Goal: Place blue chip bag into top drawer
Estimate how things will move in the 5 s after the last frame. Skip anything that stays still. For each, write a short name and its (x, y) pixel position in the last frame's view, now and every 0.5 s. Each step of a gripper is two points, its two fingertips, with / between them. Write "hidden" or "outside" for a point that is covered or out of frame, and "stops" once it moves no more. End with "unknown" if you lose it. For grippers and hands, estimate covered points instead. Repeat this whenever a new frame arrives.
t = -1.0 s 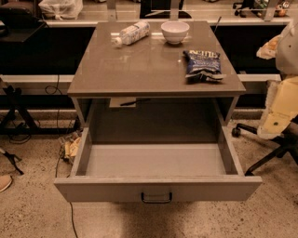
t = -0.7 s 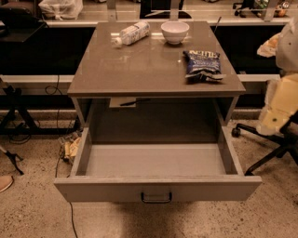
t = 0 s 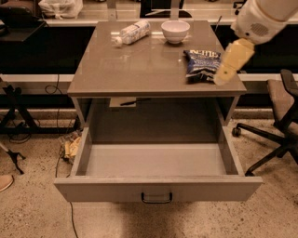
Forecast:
blue chip bag: (204, 66) (204, 66) (204, 66) (204, 66) (205, 65) (206, 64) (208, 63) (205, 61) (202, 54) (202, 64) (201, 90)
robot gripper with yellow fingers: (219, 82)/(232, 28) (198, 65)/(217, 28) (196, 59)/(216, 30) (190, 65)/(212, 40) (188, 69)/(209, 48) (190, 73)/(205, 55) (194, 73)/(200, 64) (195, 66)/(200, 59) (196, 59)/(200, 53) (196, 69)/(201, 62) (198, 94)/(202, 87)

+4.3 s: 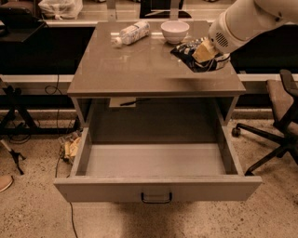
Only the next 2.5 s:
blue chip bag: (202, 55) (201, 81) (201, 107) (196, 127) (183, 134) (169, 140)
robot gripper with yellow fingers: (196, 60)/(200, 54) (198, 86)/(202, 79) (200, 111)/(203, 104) (197, 129)/(200, 123) (183, 136)/(186, 129) (169, 142)/(173, 135)

